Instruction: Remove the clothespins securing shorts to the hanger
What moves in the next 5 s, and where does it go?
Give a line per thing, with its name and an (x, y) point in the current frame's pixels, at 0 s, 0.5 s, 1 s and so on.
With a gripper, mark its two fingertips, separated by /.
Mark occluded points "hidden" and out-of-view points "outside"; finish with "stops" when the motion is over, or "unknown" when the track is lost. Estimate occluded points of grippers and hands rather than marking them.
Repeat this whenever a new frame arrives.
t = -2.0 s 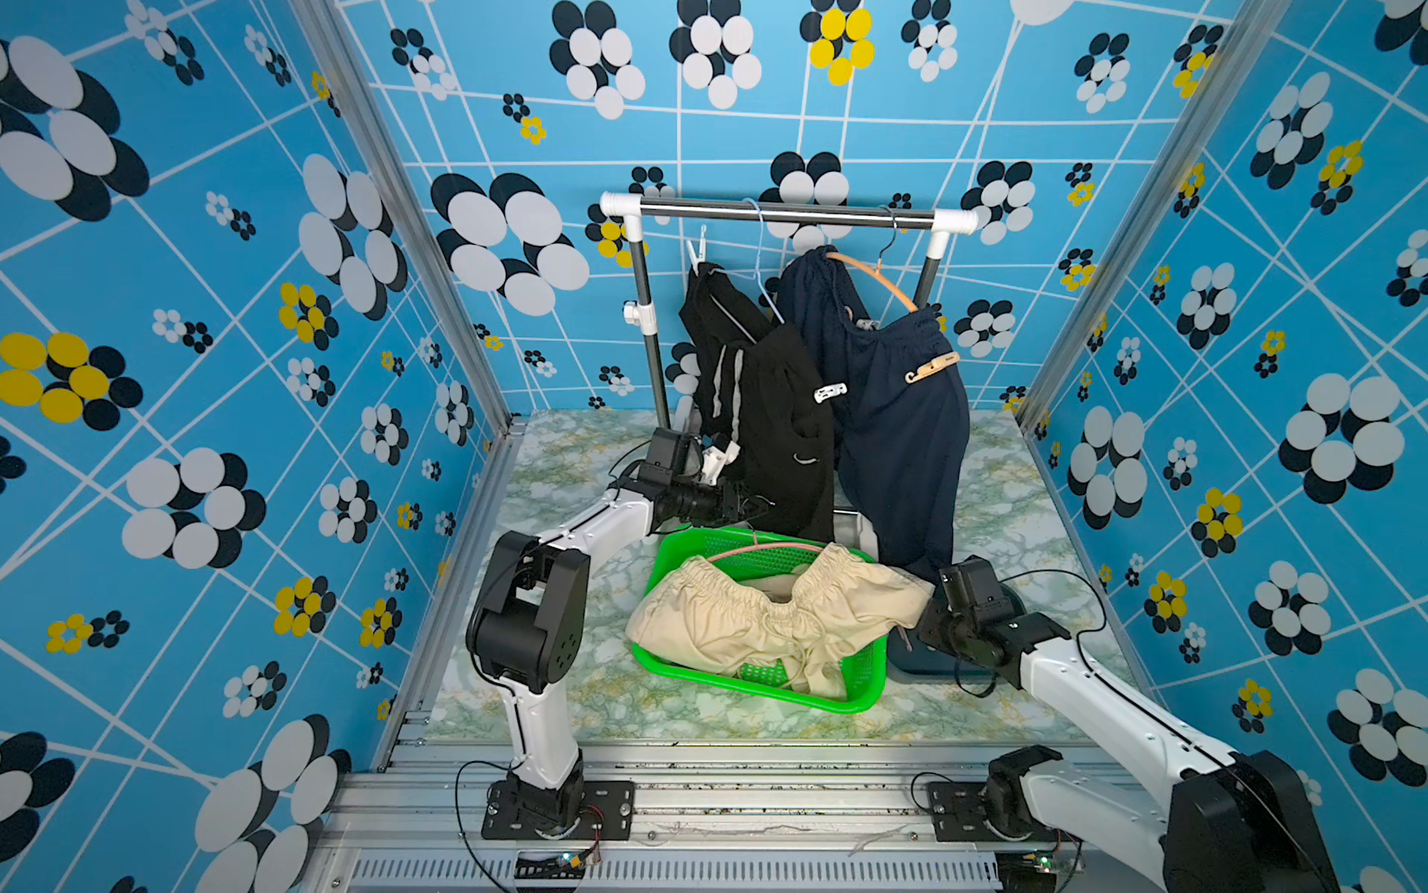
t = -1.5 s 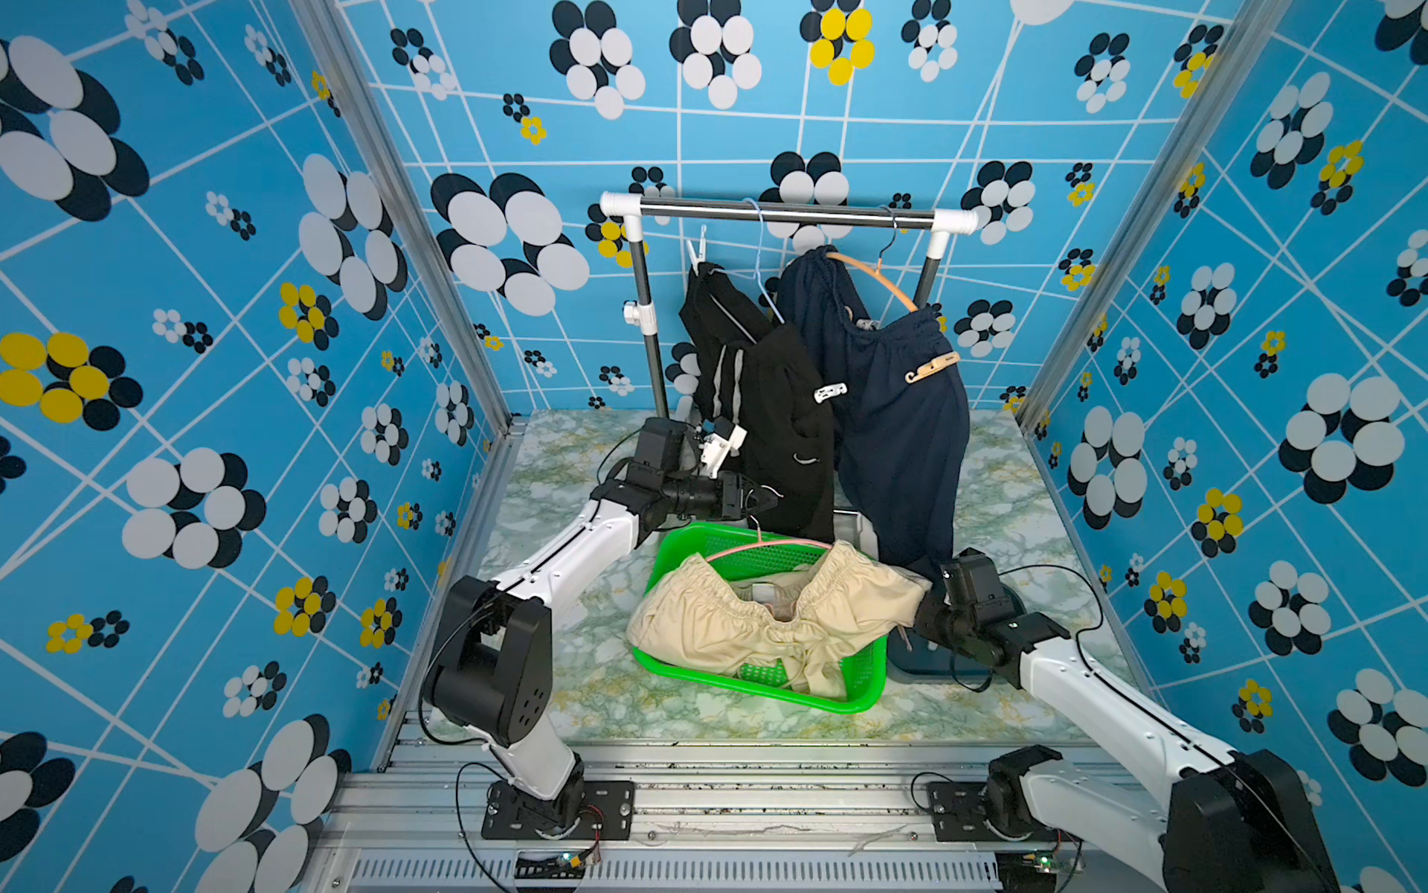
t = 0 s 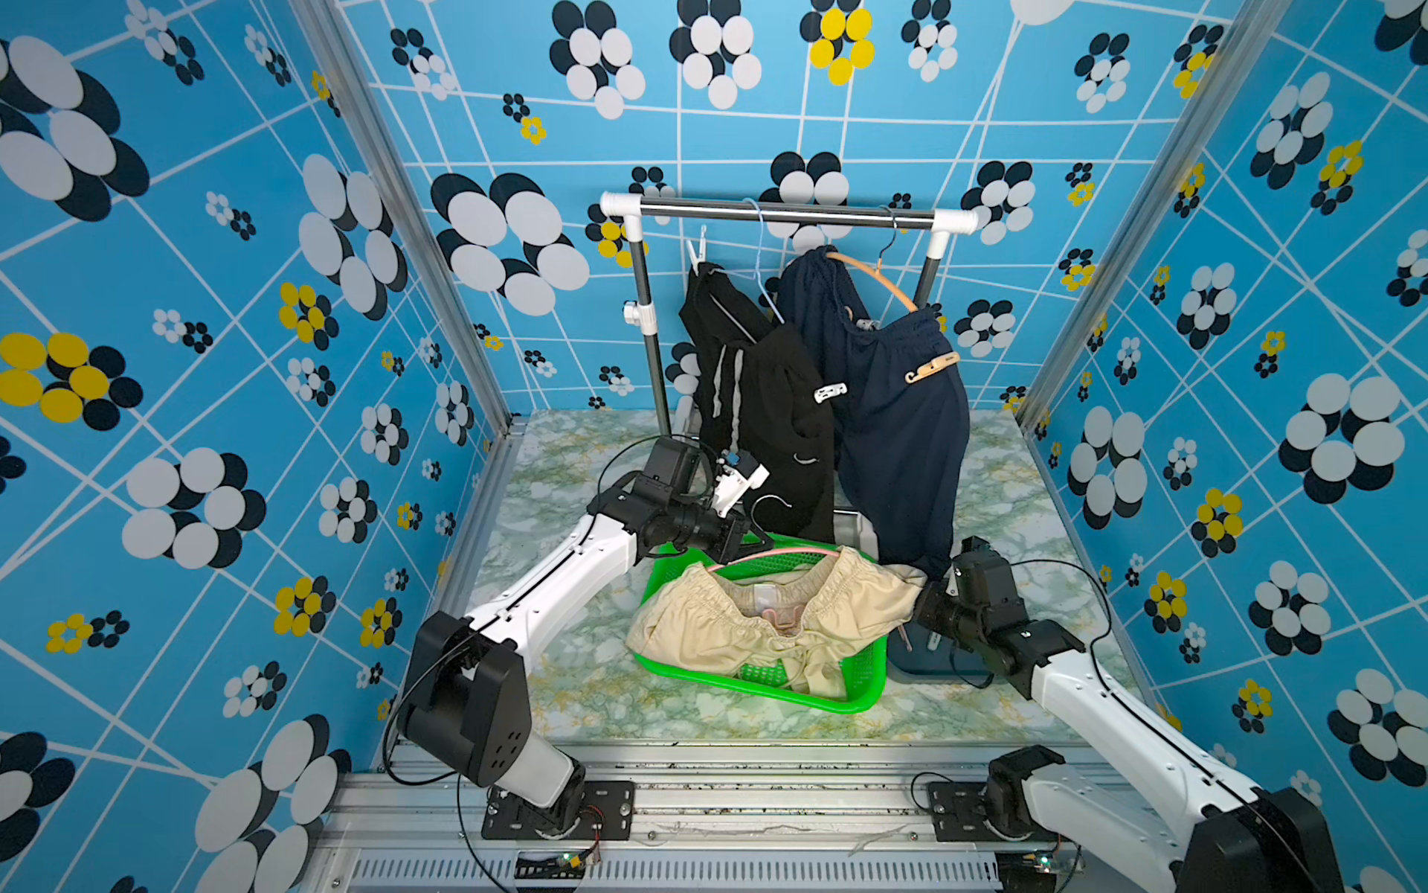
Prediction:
beige shorts: (776, 618) (770, 609) (746, 600) (735, 596) (734, 596) (734, 596) (741, 598) (755, 597) (768, 596) (777, 601) (781, 605)
pink hanger: (774, 563) (770, 549) (749, 536) (741, 530) (741, 529) (743, 527) (747, 529) (756, 531) (768, 534) (772, 525) (787, 493)
robot's left gripper: (770, 545)/(772, 546) (755, 530)/(756, 532) (718, 516)/(720, 519) (708, 518)/(710, 520) (711, 513)/(713, 516) (710, 515)/(713, 518) (711, 524)/(713, 526) (713, 536)/(716, 539) (725, 549)/(727, 552) (722, 550)/(724, 553) (726, 514)/(728, 517)
robot's right gripper: (911, 595)/(927, 602) (925, 584)/(941, 590) (875, 541)/(899, 541) (802, 524)/(836, 518) (771, 507)/(812, 498) (796, 503)/(817, 499) (830, 497)/(831, 497) (863, 495)/(865, 495) (891, 494)/(893, 494) (908, 510)/(909, 510) (899, 508)/(900, 509)

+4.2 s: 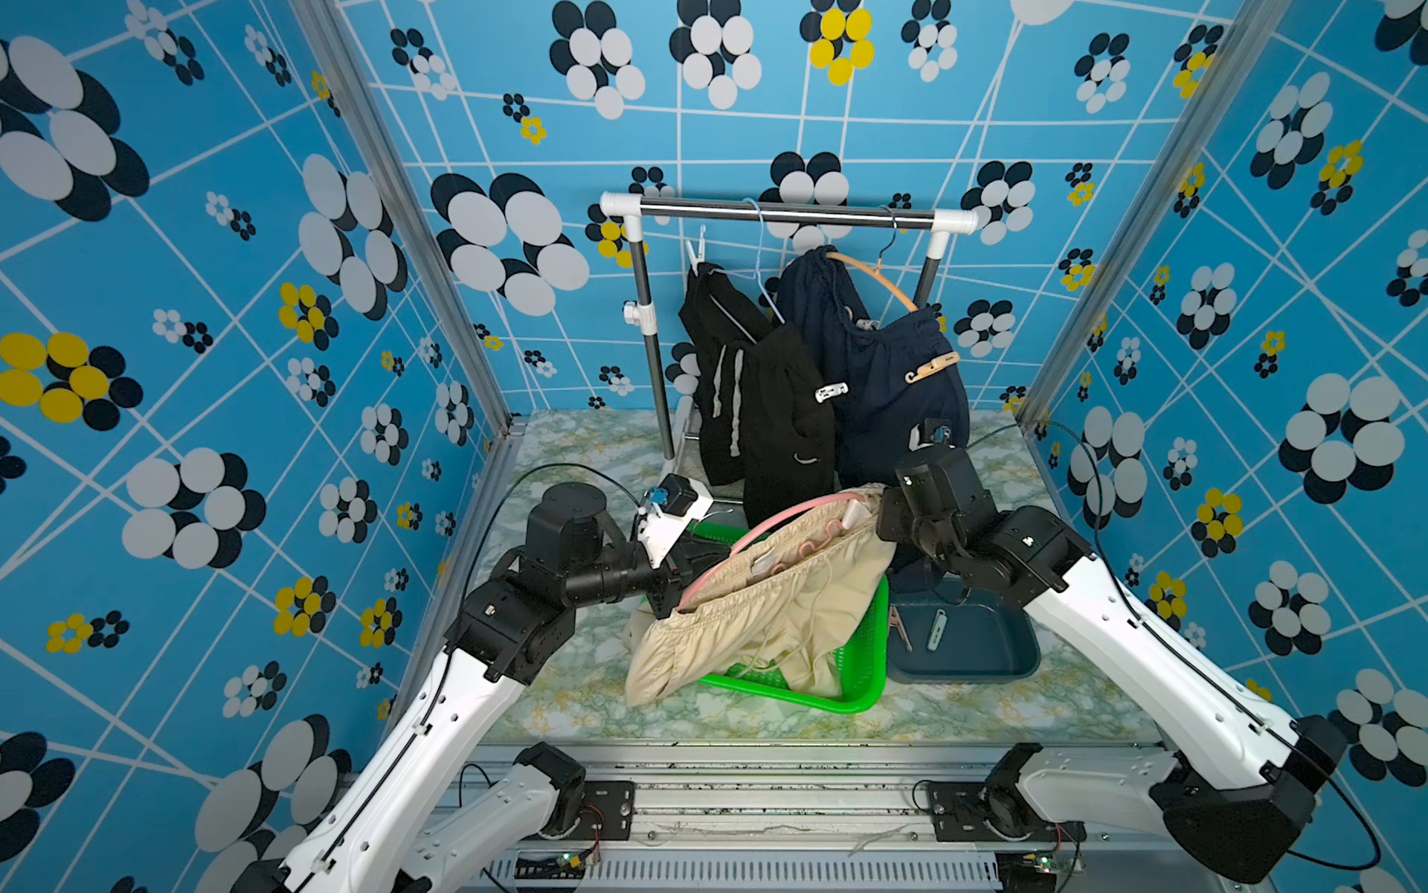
beige shorts: (772, 596) (781, 605) (781, 605) (790, 600) (798, 596) (781, 608) (756, 623) stops
pink hanger: (772, 536) (772, 518) (802, 475) (826, 435) (794, 424) (721, 436) (667, 440) (668, 446) (674, 462) (667, 485) (662, 510)
robot's left gripper: (726, 550)/(727, 553) (718, 544)/(720, 547) (745, 485)/(748, 488) (778, 419)/(780, 422) (741, 430)/(744, 433) (660, 450)/(663, 453) (623, 455)/(627, 457) (633, 456)/(637, 457) (644, 459)/(648, 460) (643, 472)/(646, 473) (638, 493)/(642, 494)
robot's right gripper: (899, 496)/(900, 496) (905, 515)/(906, 516) (899, 505)/(900, 505) (906, 477)/(907, 477) (908, 455)/(909, 455) (797, 502)/(798, 502) (709, 571)/(710, 571) (712, 584)/(713, 583) (715, 585)/(718, 583) (706, 585)/(730, 575) (744, 623)/(758, 615)

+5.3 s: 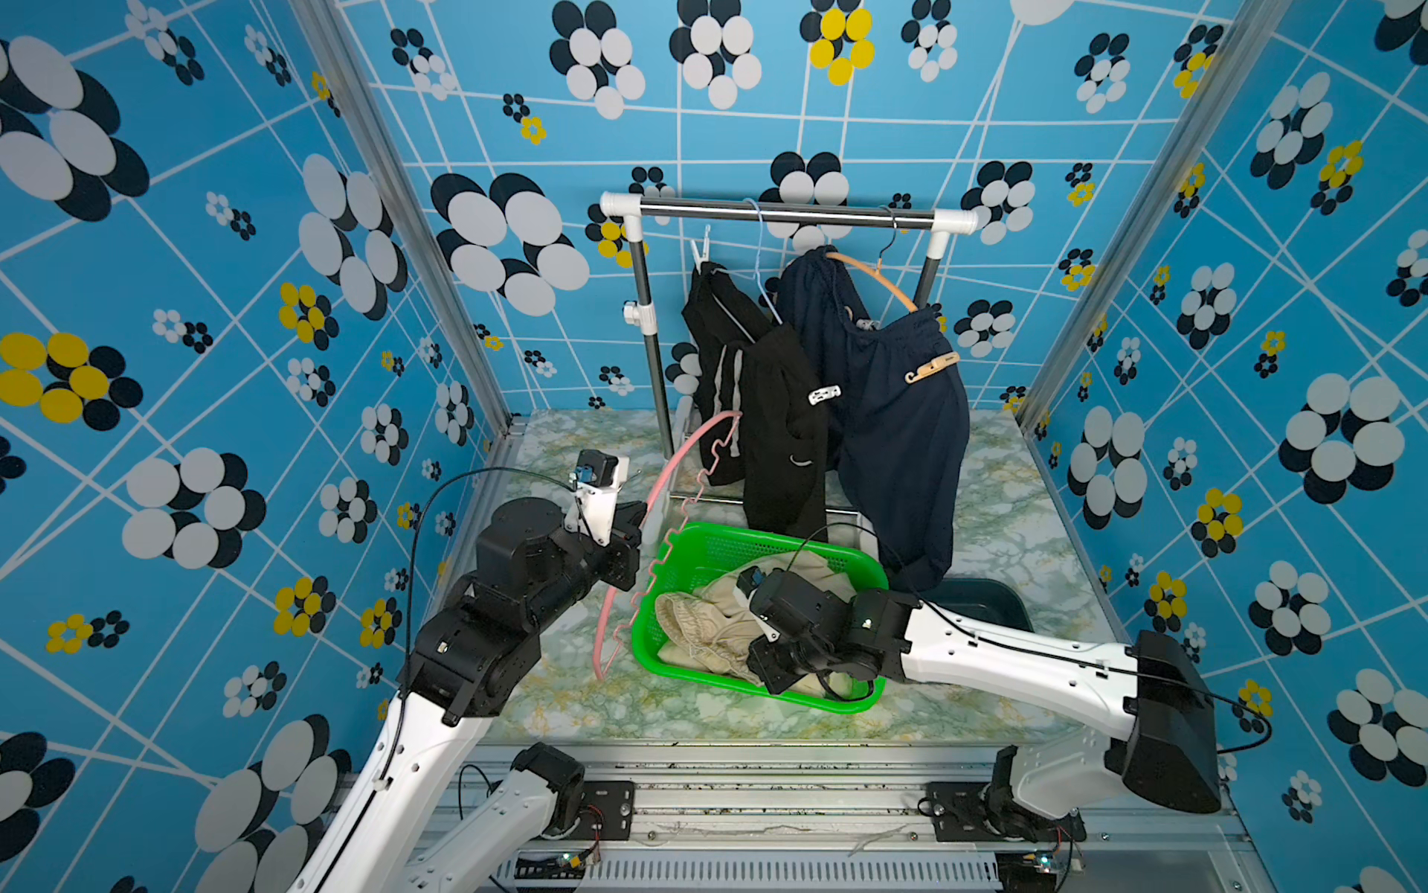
pink hanger: (660, 527) (660, 549) (660, 558) (666, 559) (688, 554) (709, 550) (720, 547) (718, 547) (718, 547) (708, 534) (675, 485)
robot's left gripper: (642, 507)/(645, 508) (650, 520)/(653, 522) (652, 523)/(655, 524) (657, 523)/(660, 524) (676, 525)/(679, 527) (705, 528)/(708, 530) (722, 517)/(727, 522) (695, 547)/(715, 563) (700, 570)/(707, 575) (668, 565)/(675, 569) (609, 547)/(617, 550)
robot's right gripper: (749, 666)/(761, 658) (757, 657)/(767, 653) (769, 644)/(779, 641) (747, 566)/(765, 563) (728, 503)/(750, 506) (714, 495)/(728, 501) (724, 488)/(725, 490) (722, 484)/(723, 485) (723, 487)/(724, 489) (727, 487)/(733, 496) (768, 502)/(791, 512)

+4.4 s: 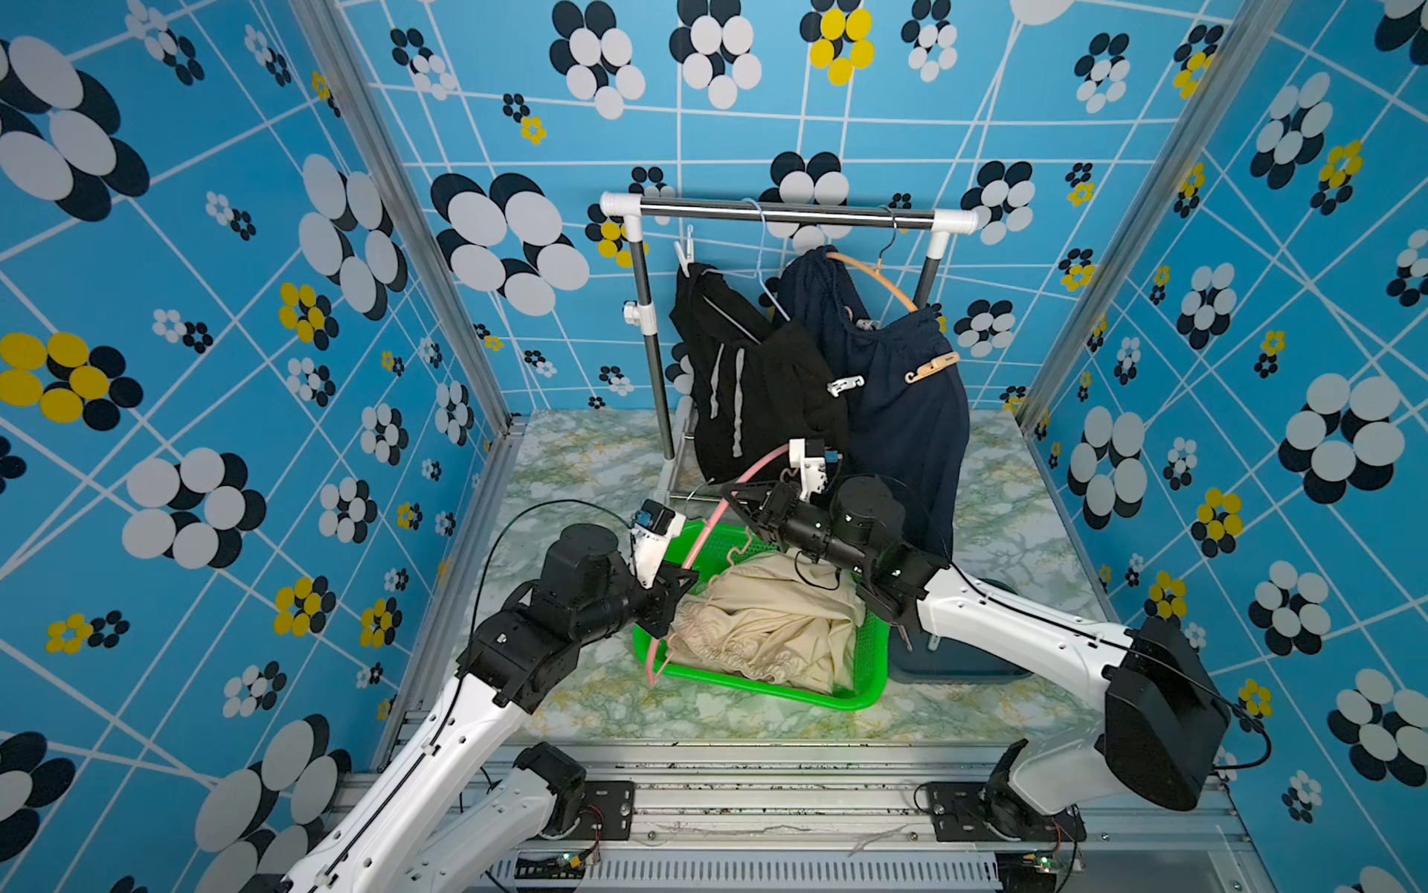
pink hanger: (716, 547) (684, 498) (651, 449) (640, 394) (658, 343) (666, 319) (667, 306) (669, 305) (681, 301) (693, 307) (689, 310)
robot's left gripper: (690, 572)/(696, 576) (615, 558)/(623, 561) (614, 484)/(622, 486) (636, 391)/(644, 392) (649, 343)/(657, 343) (661, 319)/(669, 319) (651, 301)/(658, 300) (658, 314)/(664, 313) (663, 301)/(668, 301) (672, 316)/(677, 315) (669, 317)/(674, 316)
robot's right gripper: (723, 489)/(725, 494) (759, 489)/(775, 500) (795, 537)/(836, 544) (798, 550)/(844, 551) (795, 557)/(840, 556) (793, 559)/(837, 558) (792, 561)/(832, 564) (784, 575)/(824, 579) (755, 590)/(796, 592) (743, 587)/(785, 587) (707, 510)/(752, 496)

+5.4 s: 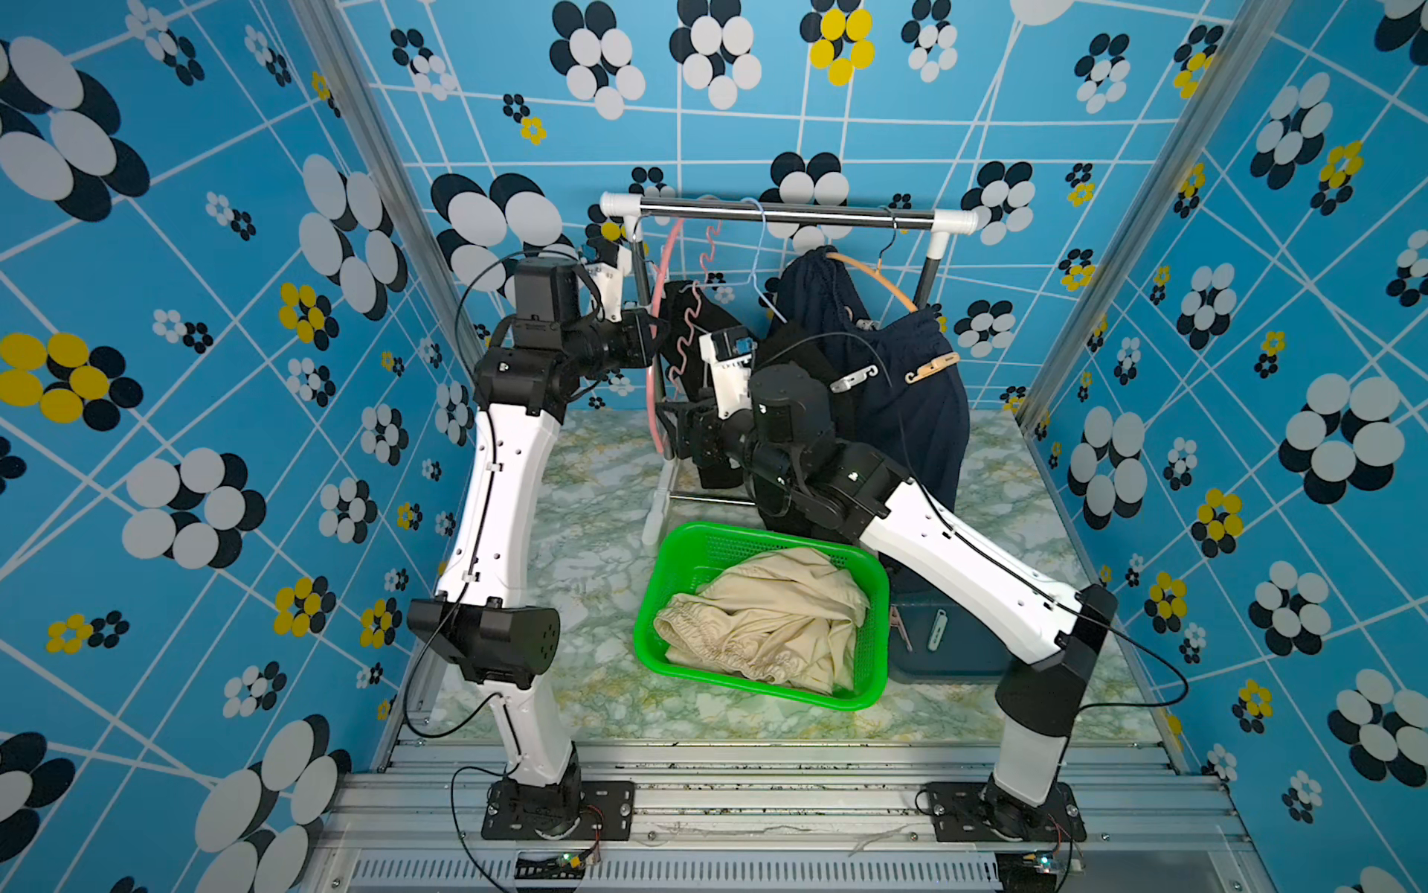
pink hanger: (681, 317) (674, 313) (685, 320) (692, 324) (694, 319) (693, 309) (680, 302) (671, 294) (670, 287) stops
white clothespin: (674, 266) (703, 250) (699, 253) stops
robot's left gripper: (661, 326)/(667, 326) (656, 327)/(663, 327) (659, 330)/(666, 330) (657, 346)/(669, 345) (652, 348)/(659, 349) (637, 332)/(646, 334) (610, 312)/(619, 315) (599, 302)/(605, 305) (626, 269)/(631, 273) (627, 254)/(630, 259) (628, 249)/(631, 254)
robot's right gripper: (658, 406)/(699, 392) (634, 402)/(663, 392) (647, 402)/(649, 401) (642, 397)/(643, 396) (637, 398)/(643, 397) (689, 450)/(718, 445) (768, 510)/(803, 505) (787, 522)/(822, 518) (791, 532)/(826, 528) (806, 529)/(843, 526) (830, 493)/(874, 485)

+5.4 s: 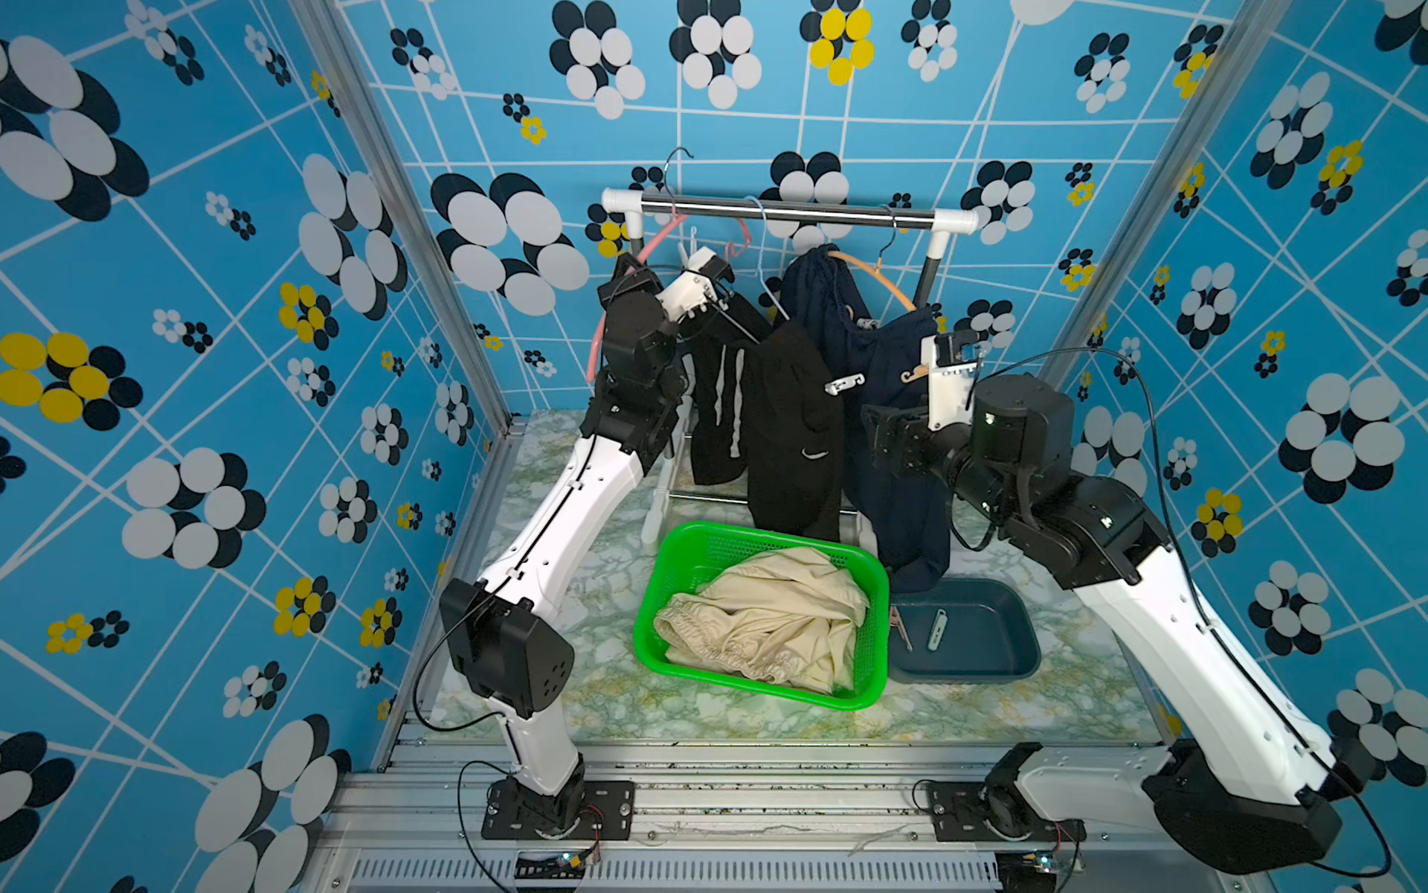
black shorts: (768, 402) (776, 407) (771, 406) (769, 403) (776, 402) (801, 404) (818, 413) (823, 415) (820, 415) stops
white wire hanger: (763, 304) (765, 304) (764, 304) (768, 303) (776, 301) (795, 299) (813, 299) (820, 301) stops
white clothespin: (846, 384) (851, 378) (837, 381) (835, 381) (849, 375) (863, 371) (879, 368) (879, 373) (873, 383) (868, 393) (864, 402)
white clothespin: (687, 255) (691, 256) (693, 255) (701, 255) (713, 255) (737, 267) (760, 273) (771, 271) (775, 266) (778, 259) (781, 255)
robot's left gripper: (624, 256)/(626, 260) (615, 278)/(618, 282) (619, 285)/(622, 289) (625, 298)/(634, 315) (634, 312)/(638, 320) (638, 321)/(656, 350) (624, 328)/(652, 359) (662, 360)/(696, 385) (694, 367)/(730, 388) (712, 349)/(758, 365) (778, 352)/(825, 369)
robot's right gripper: (863, 410)/(919, 401) (833, 431)/(880, 419) (818, 423)/(865, 410) (815, 410)/(840, 402) (838, 409)/(840, 409) (866, 406)/(868, 405) (888, 407)/(890, 406) (882, 419)/(884, 418) (898, 420)/(900, 419) (820, 458)/(856, 452) (839, 477)/(888, 468)

